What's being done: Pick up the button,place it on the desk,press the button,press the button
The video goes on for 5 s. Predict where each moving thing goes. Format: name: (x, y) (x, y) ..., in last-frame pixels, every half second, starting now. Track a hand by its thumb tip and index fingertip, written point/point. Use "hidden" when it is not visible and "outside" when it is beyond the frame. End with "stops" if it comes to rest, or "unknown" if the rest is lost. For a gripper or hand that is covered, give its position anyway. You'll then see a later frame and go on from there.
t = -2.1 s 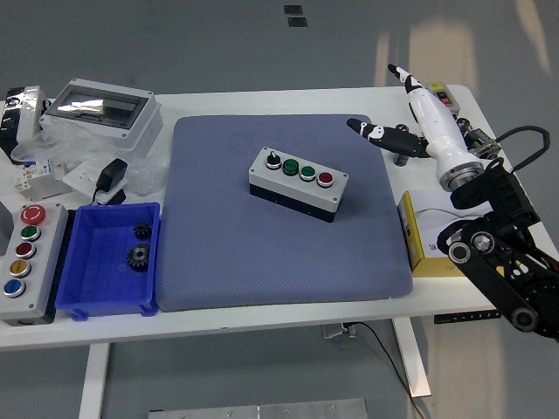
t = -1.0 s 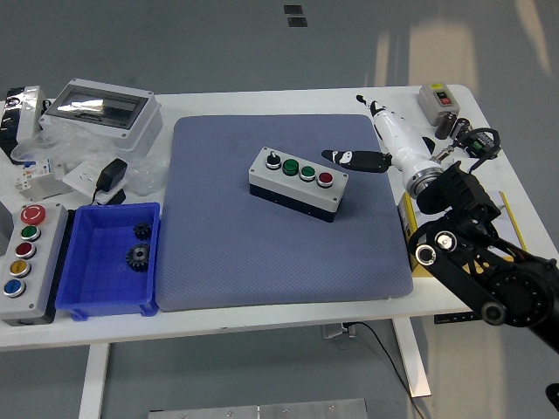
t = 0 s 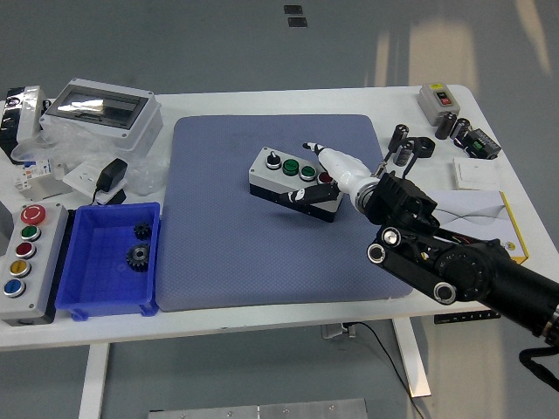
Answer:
grey four-button control box: (298, 184) (298, 184) (298, 184) (296, 186) (289, 189) (288, 200) (298, 220) (302, 225) (302, 223) stops
five-fingered robot hand: (280, 197)/(304, 145) (285, 203)/(306, 151) (291, 207)/(307, 155) (296, 211)/(306, 159) (293, 214)/(300, 161) (297, 226)/(294, 171) (309, 244)/(301, 191) (316, 247)/(305, 196) (320, 243)/(301, 193) (318, 241)/(301, 191) (319, 239)/(301, 189)

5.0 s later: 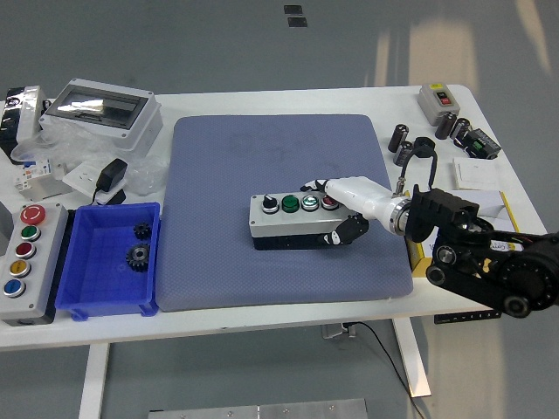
five-fingered robot hand: (319, 239)/(301, 189) (321, 237)/(302, 184) (315, 213)/(300, 175) (321, 207)/(307, 167) (325, 214)/(312, 175) (346, 205)/(334, 165) (379, 188)/(367, 149) (360, 200)/(343, 173) (351, 209)/(335, 198) (353, 210)/(339, 202) (351, 204)/(335, 196)

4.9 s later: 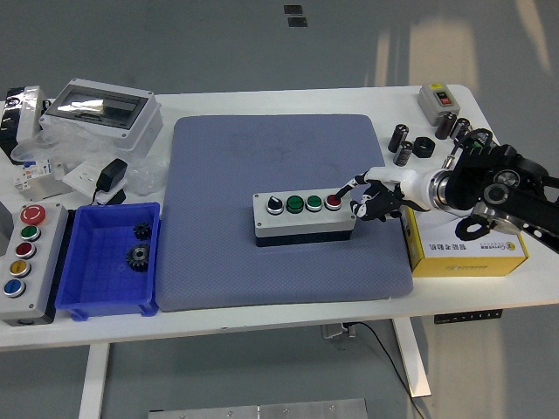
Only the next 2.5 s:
five-fingered robot hand: (352, 204)/(336, 196) (348, 207)/(333, 198) (347, 208)/(331, 198) (385, 185)/(370, 170) (478, 140)/(473, 109) (509, 123)/(504, 87)

